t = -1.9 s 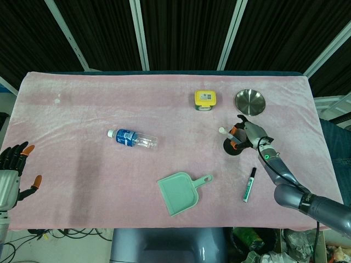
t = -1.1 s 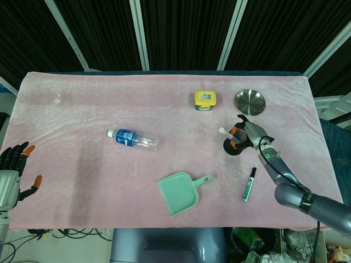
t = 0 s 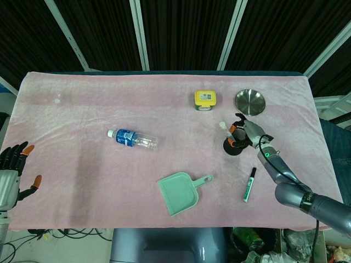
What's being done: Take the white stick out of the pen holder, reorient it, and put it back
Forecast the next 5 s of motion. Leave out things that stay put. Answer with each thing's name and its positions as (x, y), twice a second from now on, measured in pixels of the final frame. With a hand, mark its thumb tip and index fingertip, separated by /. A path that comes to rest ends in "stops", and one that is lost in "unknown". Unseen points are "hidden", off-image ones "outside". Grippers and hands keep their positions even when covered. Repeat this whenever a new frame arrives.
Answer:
white-capped translucent stick: (229, 134) (227, 128) (201, 122) (187, 115) (207, 94) (202, 131) (214, 131) (202, 105) (207, 113) (219, 125) (223, 112)
right robot hand: (228, 139)/(230, 132) (225, 133)/(227, 125) (202, 129)/(203, 120) (185, 121)/(189, 111) (202, 101)/(201, 91) (202, 135)/(202, 125) (212, 134)/(211, 127) (198, 111)/(197, 102) (204, 119)/(203, 110) (218, 129)/(218, 122) (220, 117)/(220, 109)

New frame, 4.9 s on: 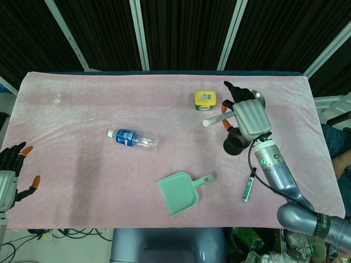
white-capped translucent stick: (225, 116) (213, 97) (222, 109) (229, 121) (217, 114) (229, 110) (244, 112) (244, 117) (243, 122) (243, 126) (240, 131)
right robot hand: (223, 120)/(223, 112) (207, 104)/(206, 94) (220, 114)/(219, 105) (233, 123)/(231, 116) (213, 121)/(212, 111) (225, 116)/(225, 107) (242, 116)/(242, 108) (243, 121)/(248, 112) (241, 127)/(246, 117) (242, 130)/(246, 121) (239, 135)/(242, 126)

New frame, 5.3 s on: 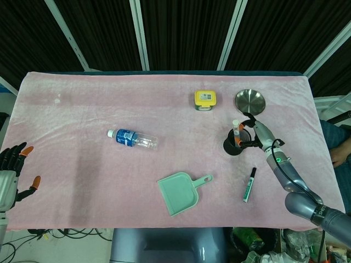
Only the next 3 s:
right robot hand: (236, 138)/(239, 130) (236, 139)/(237, 132) (235, 141)/(236, 134) (235, 143)/(235, 135) (234, 143)/(234, 134) (252, 134)/(252, 113) (279, 161)/(281, 133)

